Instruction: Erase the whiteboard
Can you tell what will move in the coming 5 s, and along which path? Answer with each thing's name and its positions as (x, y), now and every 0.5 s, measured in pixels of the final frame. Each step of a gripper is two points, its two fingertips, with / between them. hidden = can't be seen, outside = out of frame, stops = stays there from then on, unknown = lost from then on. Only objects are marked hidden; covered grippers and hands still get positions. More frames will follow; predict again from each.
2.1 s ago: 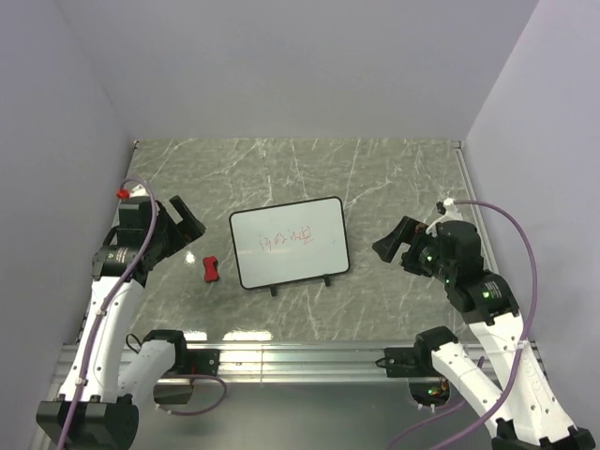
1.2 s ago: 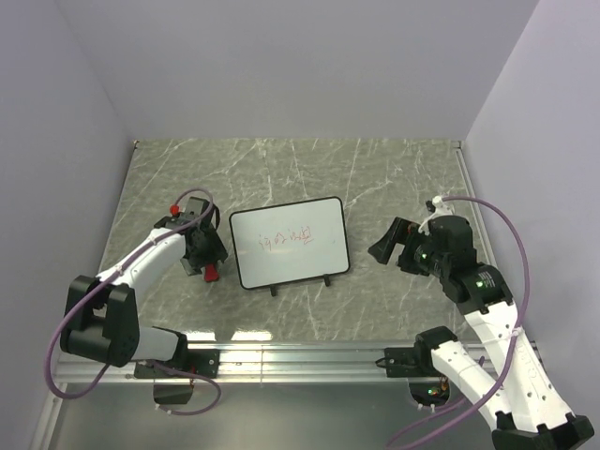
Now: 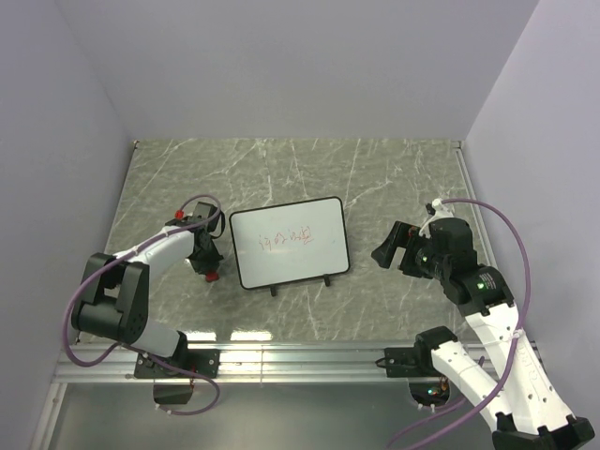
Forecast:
red eraser: (211, 269) (210, 266) (213, 241) (248, 227) (295, 222) (306, 226) (307, 228) hidden hidden hidden hidden
robot's left gripper: (210, 271)/(211, 271) (209, 268)/(210, 267) (206, 254)/(208, 253) (237, 208)/(239, 207) (293, 219)/(295, 219) (309, 223)/(310, 224) (312, 228)/(314, 228) (309, 234)/(311, 234) (249, 230)/(251, 229) (294, 222)/(296, 222) (308, 228)/(309, 228)
robot's right gripper: (374, 253)/(402, 260) (373, 252)/(402, 260) (373, 250)/(402, 257) (354, 207)/(380, 214) (351, 209)/(369, 222) (340, 209)/(354, 220) (332, 222)/(337, 225) (333, 227)/(338, 229) (331, 233)/(335, 234) stops

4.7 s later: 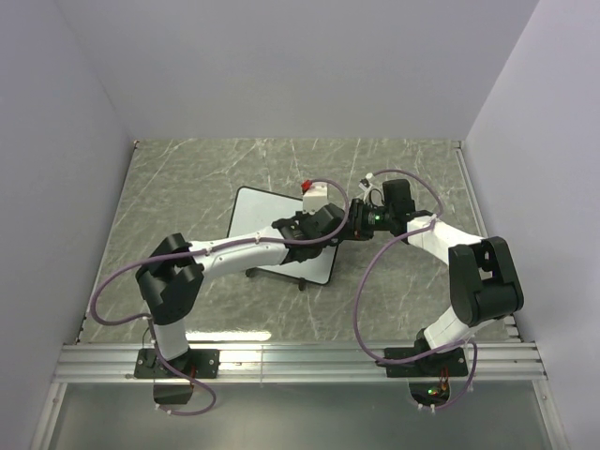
robot's left gripper: (318, 231)/(320, 231) (276, 216)/(277, 216) (237, 217)/(238, 217) (295, 233)/(296, 233) (328, 247)/(330, 247) (323, 247)/(325, 247) (267, 220)/(268, 219) (249, 210)/(250, 210) (322, 244)/(323, 244) (326, 250)/(328, 250) (325, 257)/(327, 257)

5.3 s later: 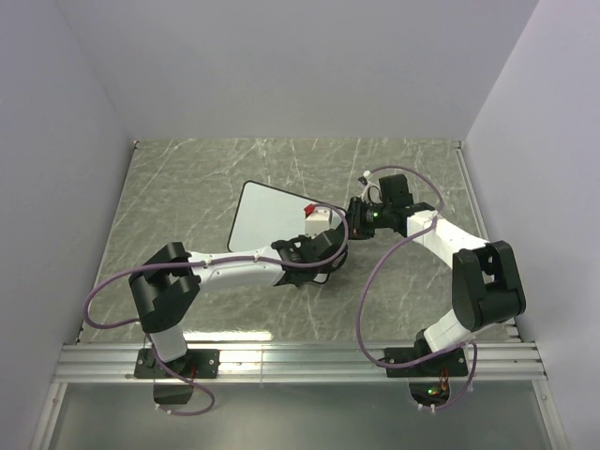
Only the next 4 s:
robot's left gripper: (324, 257)/(326, 257) (317, 232)/(319, 232) (306, 220)/(307, 220) (218, 239)/(220, 238) (208, 259)/(211, 257) (201, 279)/(227, 262) (198, 251)/(226, 232) (186, 229)/(217, 210) (206, 220)/(236, 207)
robot's right gripper: (333, 236)/(336, 237) (333, 234)/(336, 235) (333, 234)/(336, 234) (334, 232)/(337, 233) (335, 226)/(346, 230) (340, 218)/(355, 223) (366, 210)/(384, 216) (398, 200)/(421, 206) (387, 244)/(407, 248)

